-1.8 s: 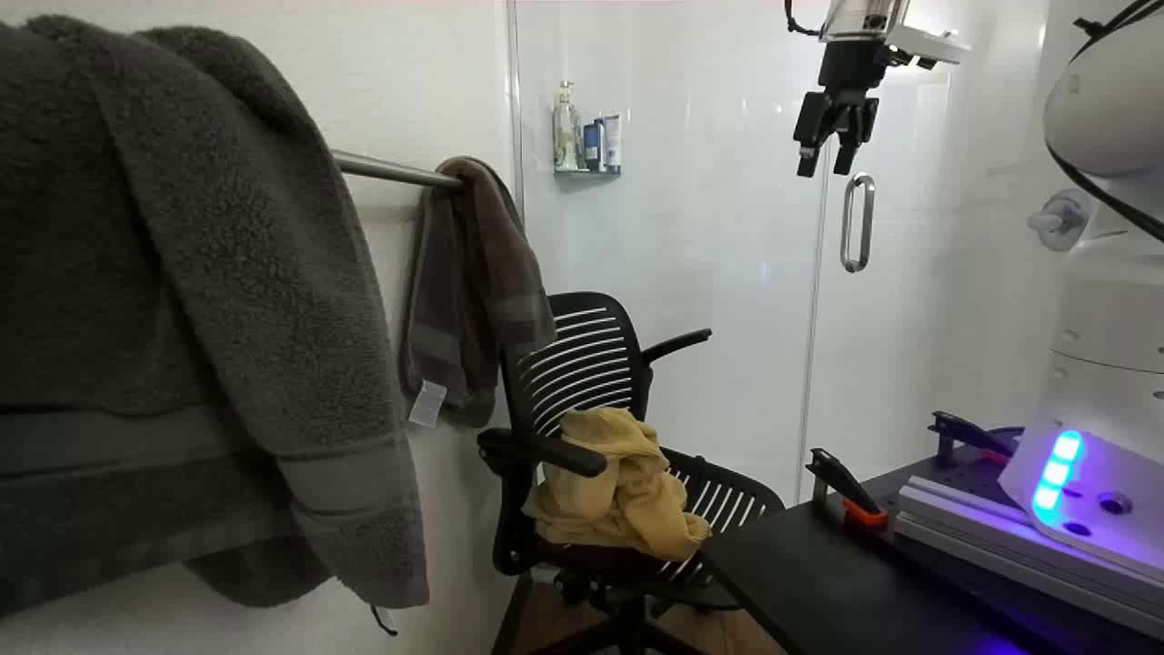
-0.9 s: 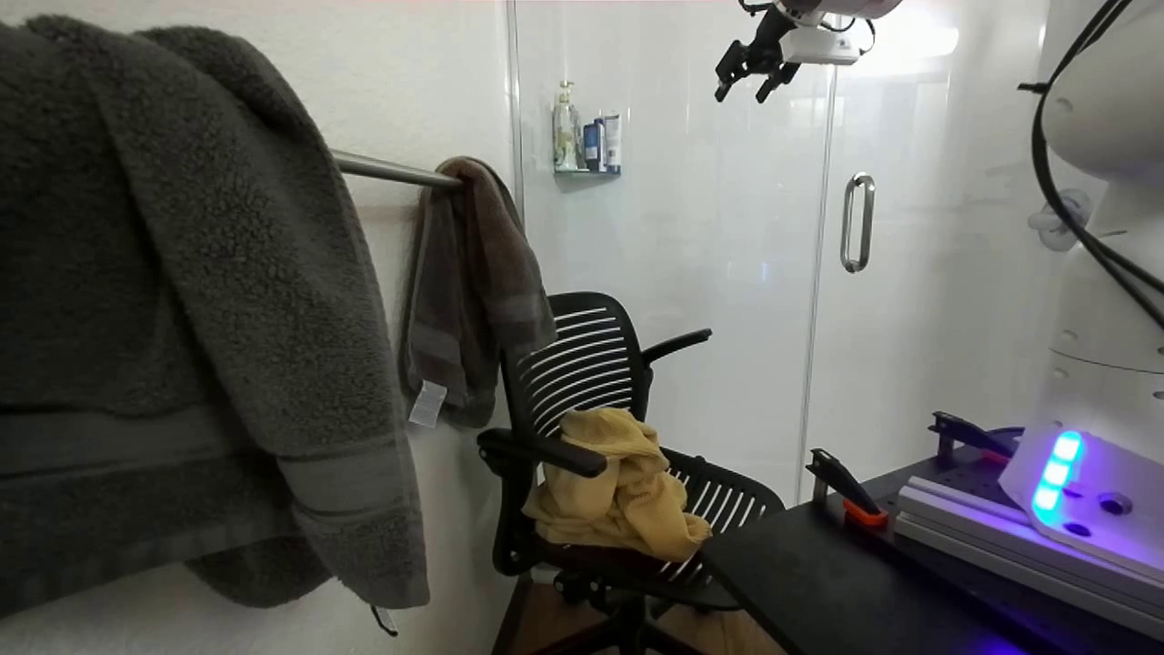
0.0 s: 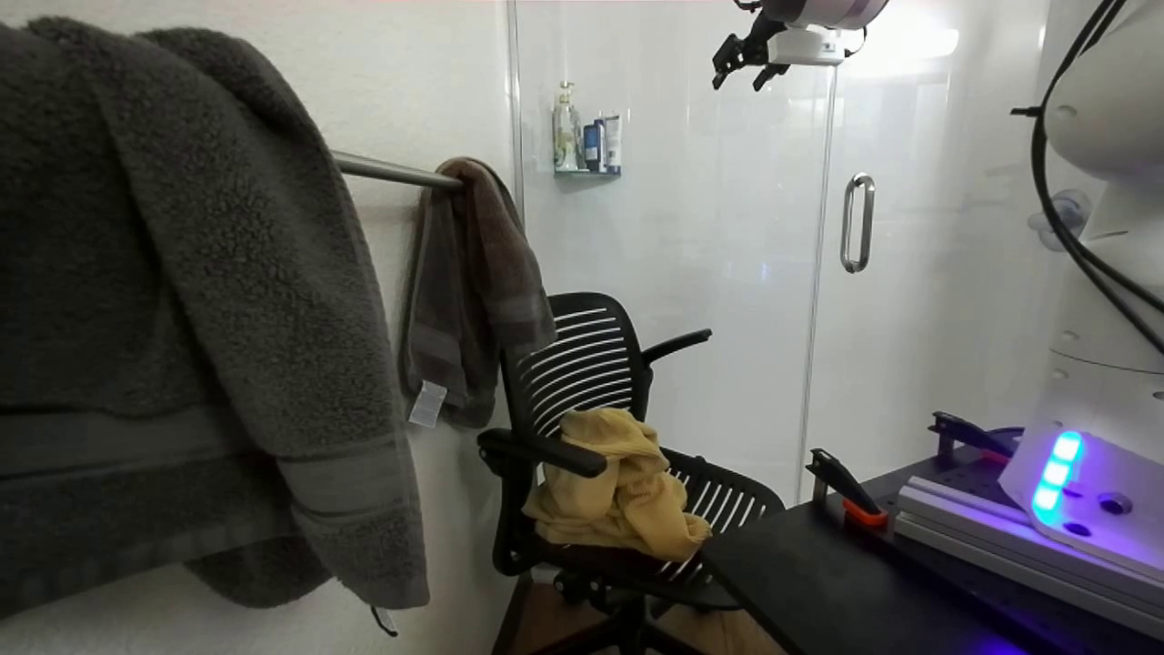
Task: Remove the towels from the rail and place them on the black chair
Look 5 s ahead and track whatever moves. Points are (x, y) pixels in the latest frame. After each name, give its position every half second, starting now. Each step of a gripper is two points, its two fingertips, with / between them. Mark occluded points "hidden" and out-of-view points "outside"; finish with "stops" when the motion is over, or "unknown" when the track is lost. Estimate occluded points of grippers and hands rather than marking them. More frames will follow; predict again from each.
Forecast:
gripper: (753, 85)/(716, 85) (753, 85)/(716, 85) (710, 118)/(676, 117) (672, 118)/(648, 114) (653, 142)/(632, 137) (565, 189)/(549, 193) (536, 164)/(513, 175) (558, 226)/(534, 239) (498, 249)/(465, 256) (566, 229)/(540, 242) (531, 240)/(500, 246)

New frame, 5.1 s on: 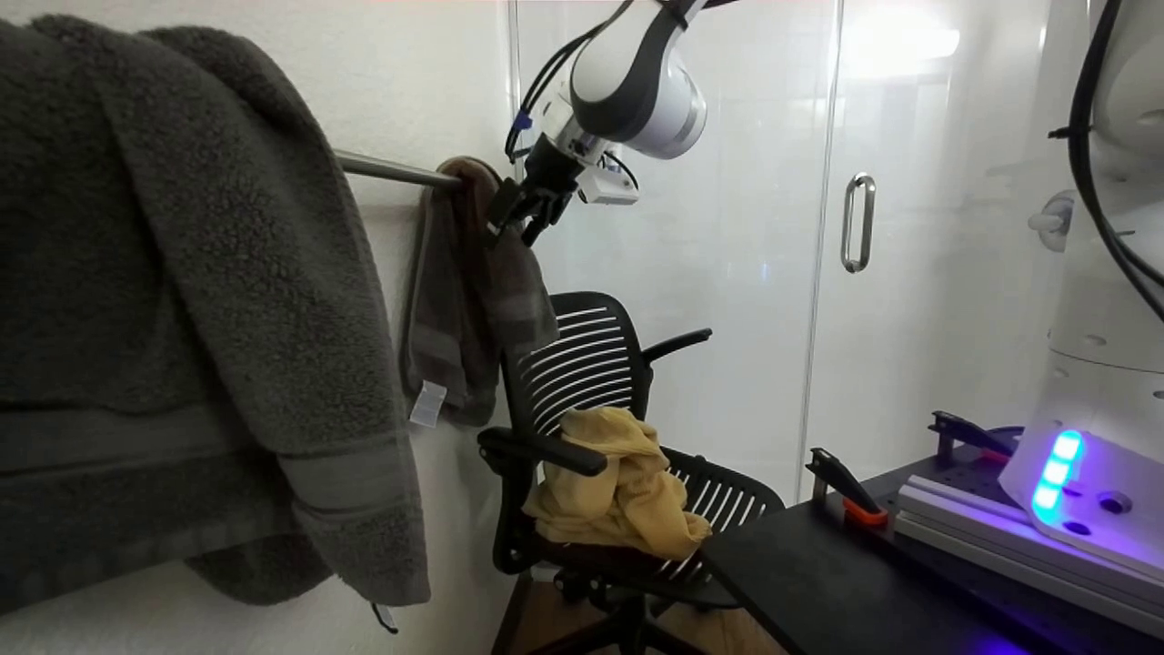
small brown towel: (471, 295) (471, 295) (469, 296) (468, 296) (458, 285) (486, 208) (587, 120) (710, 206) (667, 324) (640, 389) (635, 438)
gripper: (523, 241)/(490, 245) (515, 238)/(483, 243) (510, 240)/(493, 243) (505, 237)/(503, 237) (468, 187)/(465, 186) (537, 45)/(534, 45) outside (710, 74)/(707, 74) (674, 191)/(671, 191) (625, 211)/(623, 211) (632, 188)/(619, 188)

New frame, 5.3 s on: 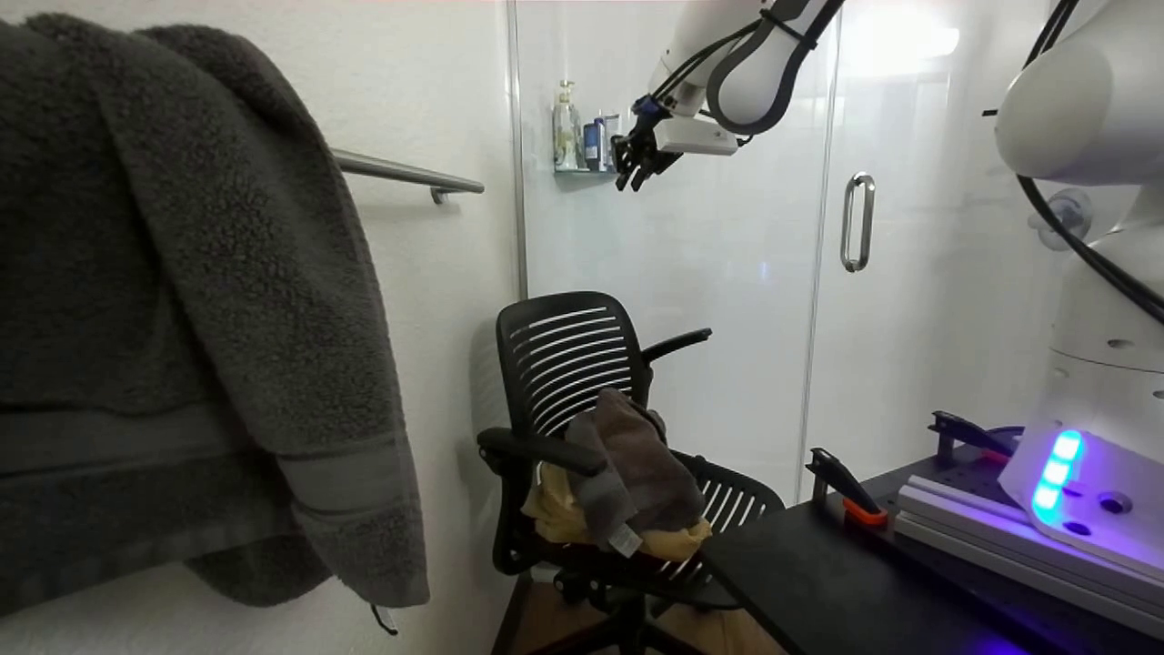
gripper: (631, 187)/(618, 186) (621, 226)/(592, 229) (623, 183)/(599, 189) (634, 104)/(612, 103) (551, 176)/(540, 177) (448, 174)/(453, 145) (398, 131)/(430, 61) (395, 176)/(426, 120) (327, 241)/(344, 206) (361, 274)/(380, 268) (332, 263)/(339, 250)

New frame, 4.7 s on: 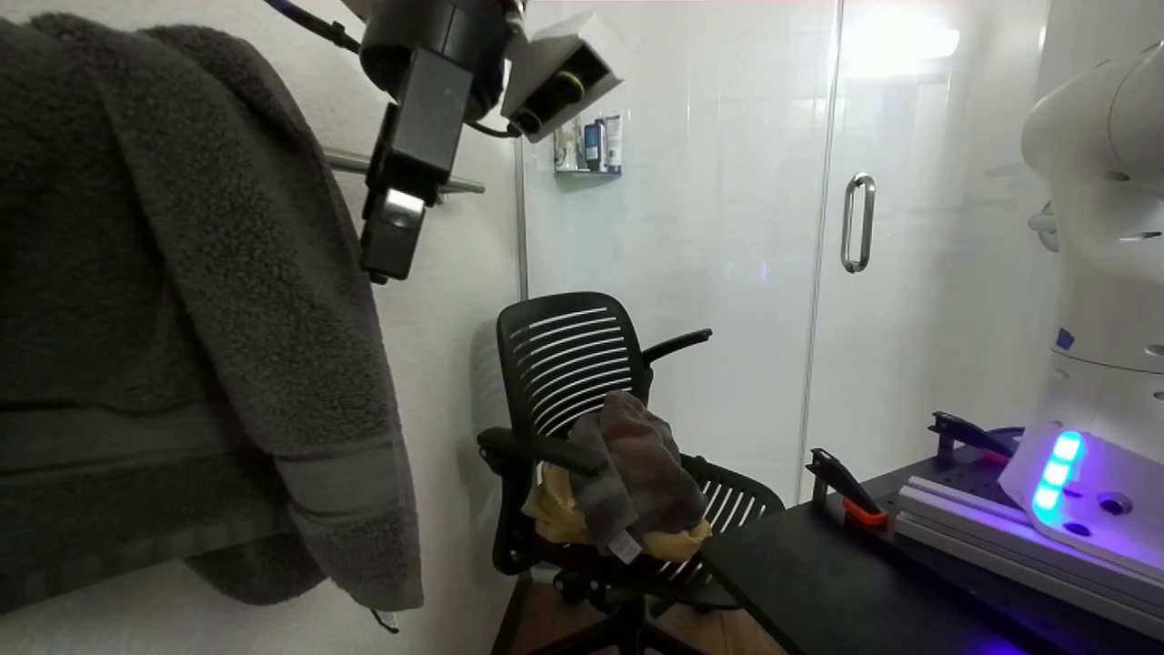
large dark grey towel: (189, 327) (188, 327) (183, 326) (182, 311) (203, 263) (290, 156) (498, 106) (581, 170) (616, 252) (679, 324) (631, 318)
gripper: (368, 273)/(387, 268) (307, 252)/(305, 239) (275, 262)/(267, 262) (233, 196)/(231, 195) outside outside outside (646, 113)/(645, 113) (677, 196)/(676, 198) (684, 195)/(682, 196) (633, 194)/(630, 195)

